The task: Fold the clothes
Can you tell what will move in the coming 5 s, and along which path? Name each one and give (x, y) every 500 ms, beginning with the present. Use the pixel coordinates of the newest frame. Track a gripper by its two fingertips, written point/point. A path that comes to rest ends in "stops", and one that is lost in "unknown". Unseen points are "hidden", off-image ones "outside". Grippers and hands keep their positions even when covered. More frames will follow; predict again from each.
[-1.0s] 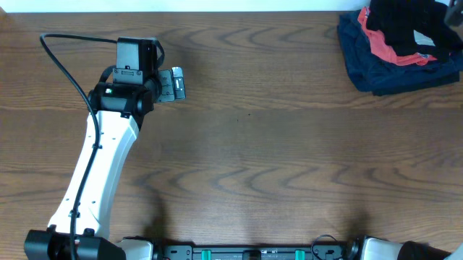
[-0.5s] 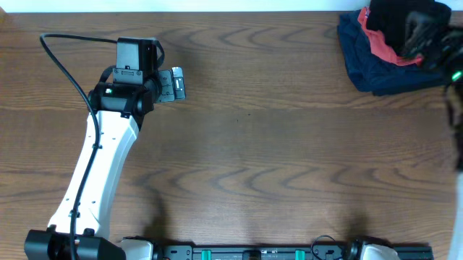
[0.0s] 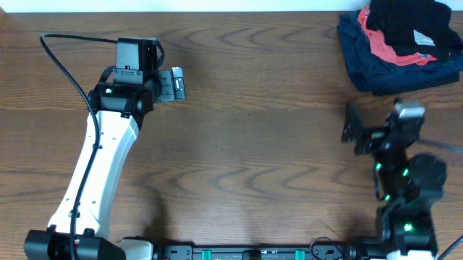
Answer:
robot's left gripper: (140, 82)/(178, 79) (140, 82)/(178, 79) (140, 82)/(178, 79) (140, 82)/(178, 79) (140, 82)/(178, 79) (140, 84)/(178, 82) (133, 78)/(172, 76) (118, 124)/(155, 121) (118, 142)/(156, 139) (116, 143)/(155, 140) (114, 149)/(152, 144)
robot's right gripper: (347, 105)/(391, 102) (337, 139)/(377, 136) (334, 146)/(374, 143) stops

